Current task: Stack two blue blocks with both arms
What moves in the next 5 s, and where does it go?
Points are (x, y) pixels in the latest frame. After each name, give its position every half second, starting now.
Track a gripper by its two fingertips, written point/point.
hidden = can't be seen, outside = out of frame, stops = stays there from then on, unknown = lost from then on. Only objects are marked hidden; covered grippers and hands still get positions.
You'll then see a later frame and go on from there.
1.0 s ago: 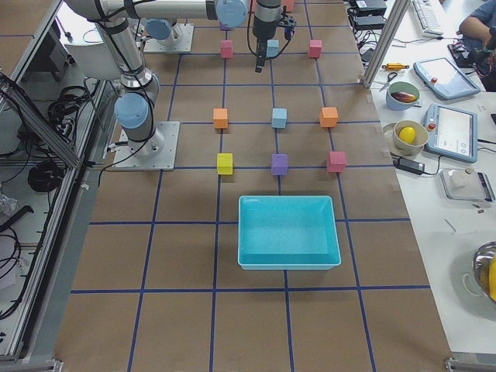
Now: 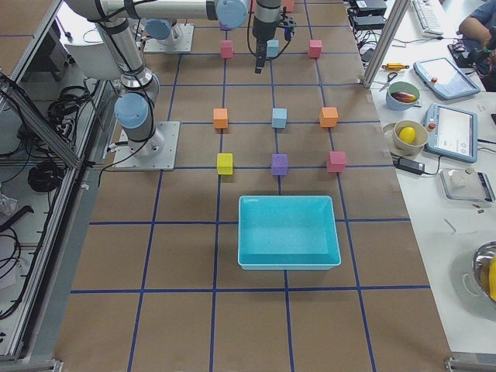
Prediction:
light blue block: (279, 118) (279, 118) (279, 118) (279, 118) (279, 118) (279, 115) (279, 111) (279, 106) (282, 96) (286, 80) (286, 80)
left gripper: (258, 74)/(259, 67) (258, 74)/(258, 67) (262, 77)/(263, 70) (274, 89)/(275, 82) (286, 112)/(287, 104) (289, 119)/(291, 111) (287, 115)/(288, 107) (284, 110)/(285, 102) (286, 99)/(286, 92) (290, 83)/(290, 76) (290, 82)/(290, 74)

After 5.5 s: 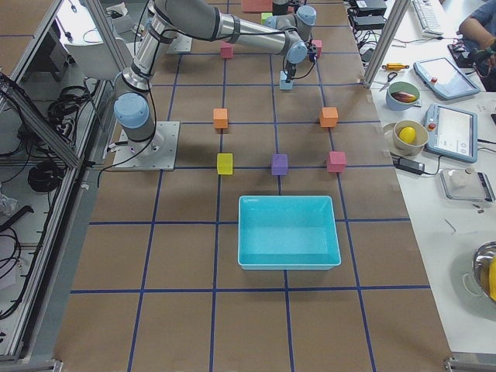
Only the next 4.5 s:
left gripper: (288, 82)/(289, 74) (290, 80)/(290, 72) (291, 77)/(291, 70) (281, 76)/(282, 69) (269, 75)/(270, 68) (266, 74)/(267, 68) (264, 74)/(265, 68) (262, 74)/(263, 68) (260, 74)/(260, 68) (257, 75)/(258, 69)
right gripper: (278, 42)/(278, 36) (285, 49)/(285, 43) (292, 55)/(292, 50) (291, 62)/(292, 56) (289, 70)/(290, 63) (289, 71)/(290, 63) (290, 71)/(291, 63) (288, 65)/(289, 58) (281, 54)/(282, 48) (274, 44)/(274, 38)

